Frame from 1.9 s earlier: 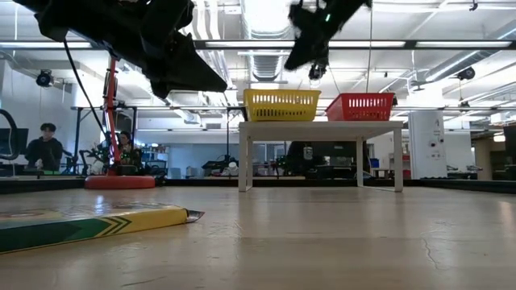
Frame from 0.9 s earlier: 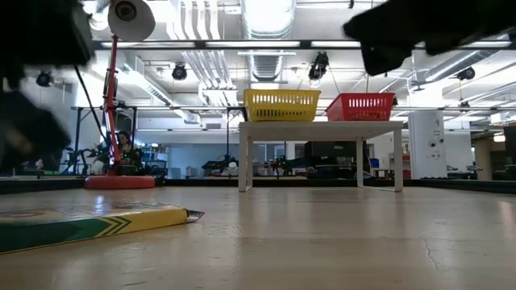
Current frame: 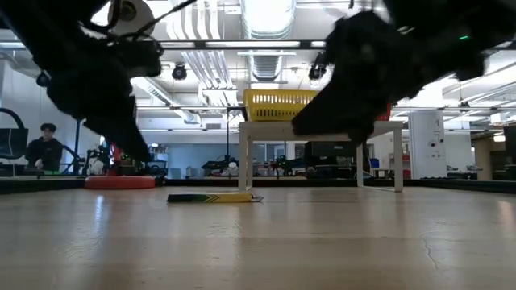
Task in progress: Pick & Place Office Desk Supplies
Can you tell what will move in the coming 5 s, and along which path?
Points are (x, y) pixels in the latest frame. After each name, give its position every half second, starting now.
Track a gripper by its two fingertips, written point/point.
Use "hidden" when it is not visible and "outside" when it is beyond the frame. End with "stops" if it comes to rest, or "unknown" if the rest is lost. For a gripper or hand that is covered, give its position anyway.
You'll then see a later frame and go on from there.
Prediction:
yellow and green Crayola box: (214, 197) (214, 197) (211, 197) (217, 197) (220, 197) (223, 196) (232, 191) (246, 172) (266, 110) (271, 42) (268, 55)
robot's left gripper: (151, 160)/(151, 160) (162, 179)/(162, 179) (172, 196)/(172, 196) (190, 181)/(190, 181) (161, 193)/(161, 193) (185, 197)/(185, 197) (195, 193)/(195, 193) (199, 166)/(199, 166) (191, 163)/(191, 163) (193, 161)/(193, 161) (185, 170)/(185, 170)
robot's right gripper: (293, 124)/(295, 131) (253, 180)/(268, 199) (233, 182)/(248, 200) (247, 140)/(260, 160) (262, 185)/(277, 197) (242, 191)/(257, 207) (256, 179)/(264, 188) (278, 178)/(278, 178) (284, 69)/(284, 69) (285, 8)/(285, 8) (275, 31)/(275, 31)

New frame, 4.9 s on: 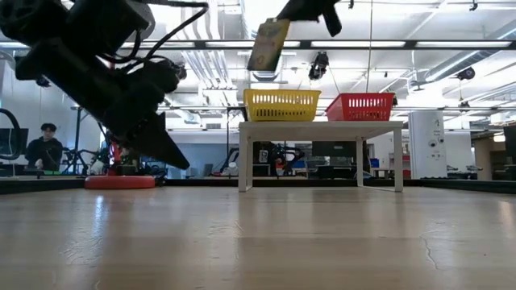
yellow and green Crayola box: (268, 47) (268, 79) (273, 85) (288, 91) (286, 96) (283, 95) (281, 92) (276, 100) (276, 103) (277, 110) (277, 110)
robot's left gripper: (188, 166)/(188, 166) (185, 170)/(185, 170) (187, 168)/(187, 168) (189, 166)/(189, 166) (224, 117)/(224, 117) (267, 96)/(267, 96) (278, 97)/(278, 97) (277, 98)/(277, 98) (285, 86)/(285, 86) (267, 38)/(267, 38) (260, 96)/(260, 96)
robot's right gripper: (277, 20)/(277, 20) (264, 54)/(264, 54) (273, 65)/(273, 65) (303, 77)/(303, 77) (301, 86)/(301, 86) (296, 78)/(296, 78) (292, 75)/(292, 75) (289, 89)/(289, 89) (287, 82)/(295, 84) (305, 45)/(312, 50) (391, 92)/(390, 99)

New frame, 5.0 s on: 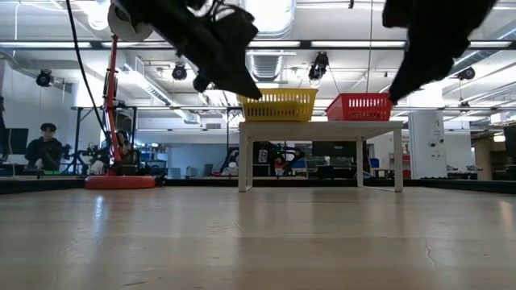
robot's left gripper: (260, 96)/(260, 96) (265, 104)/(265, 103) (276, 78)/(276, 78) (259, 81)/(259, 80) (260, 87)/(260, 87) (245, 61)/(245, 61) (167, 44)/(167, 44) (129, 36)/(129, 36) (120, 49)/(120, 48) (126, 83)/(126, 83) (125, 80)/(124, 80)
robot's right gripper: (391, 92)/(390, 99) (387, 97)/(388, 104) (384, 89)/(383, 94) (417, 79)/(409, 84) (439, 37)/(438, 38) (427, 61)/(427, 61) (424, 70)/(424, 70) stops

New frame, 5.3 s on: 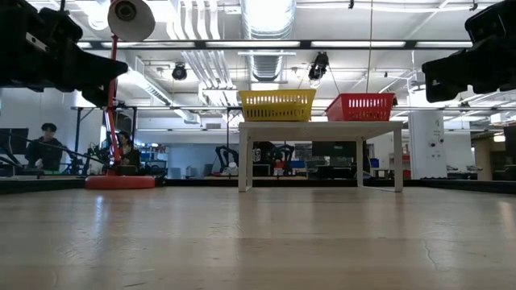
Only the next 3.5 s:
robot's right gripper: (424, 70)/(424, 70) (424, 70)/(424, 70) (424, 70)/(424, 70) (429, 60)/(429, 60) (427, 60)/(427, 60) (426, 66)/(426, 66) stops

